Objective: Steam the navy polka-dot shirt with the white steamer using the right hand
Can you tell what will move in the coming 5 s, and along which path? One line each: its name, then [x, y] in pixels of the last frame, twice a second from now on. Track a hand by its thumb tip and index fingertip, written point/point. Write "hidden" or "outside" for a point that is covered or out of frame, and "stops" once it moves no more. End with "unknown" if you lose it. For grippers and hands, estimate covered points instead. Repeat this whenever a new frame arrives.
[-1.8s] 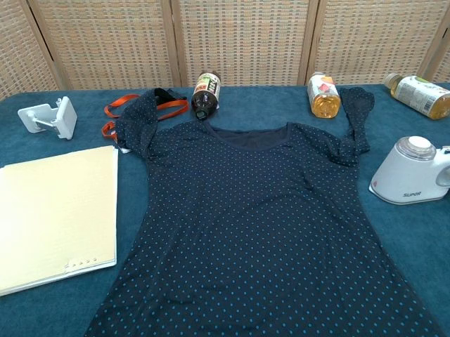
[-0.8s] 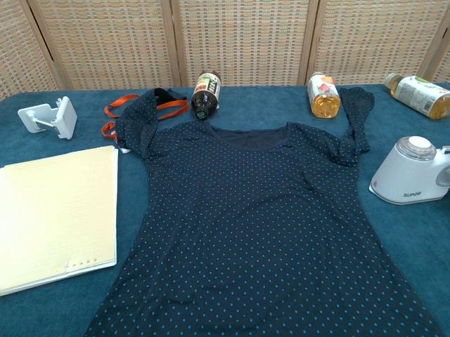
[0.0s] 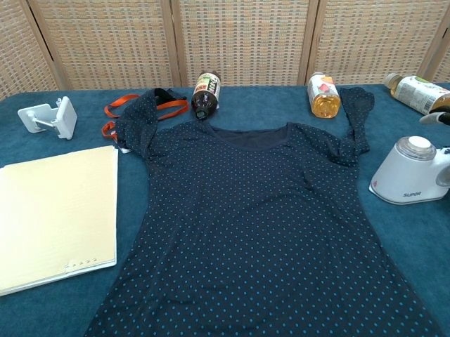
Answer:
white handheld steamer: [415, 173] [412, 170] [402, 166] [401, 149] [385, 107] [318, 108] [236, 188] [229, 234] [288, 206] [321, 191] [283, 223]
right robot hand: [449, 168]/[420, 121] [446, 168]/[402, 120] [434, 166]/[401, 127] [431, 148]/[412, 117] [414, 107]/[399, 71] [348, 104]/[327, 68] [265, 171]/[230, 146] [257, 212]/[218, 191] [315, 192]/[281, 167] [348, 181]/[315, 155] [314, 207]/[275, 182]

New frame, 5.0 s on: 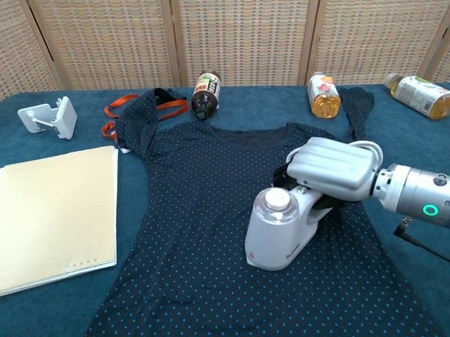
white handheld steamer: [283, 223] [278, 293] [328, 245] [356, 225] [355, 267] [356, 297] [351, 246] [299, 225] [269, 218] [263, 203] [309, 159]
right robot hand: [314, 207]/[275, 182] [311, 262]/[257, 241] [360, 224]/[313, 200] [387, 210]/[343, 183] [389, 243]/[334, 217] [391, 266]/[329, 241] [381, 224]/[332, 198] [328, 206]/[287, 182] [296, 199]/[259, 176] [288, 185]/[255, 162] [331, 146]/[304, 127]

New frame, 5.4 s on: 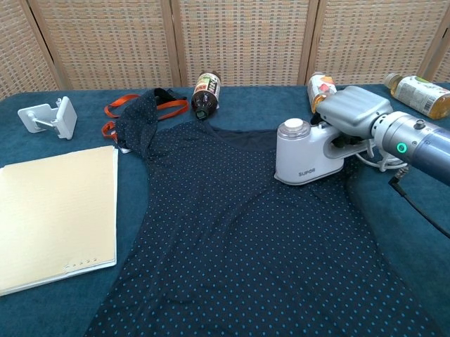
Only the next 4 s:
white handheld steamer: [312, 152] [274, 180] [240, 239] [271, 201] [326, 131] [394, 86] [407, 114] [406, 136] [406, 139]
right robot hand: [334, 143]/[312, 122] [299, 170]/[274, 147] [270, 218]/[234, 194] [297, 187]/[266, 164] [351, 124]/[330, 100] [423, 85]/[409, 60] [435, 110]/[414, 75] [436, 134]/[403, 87] [441, 145]/[405, 83]

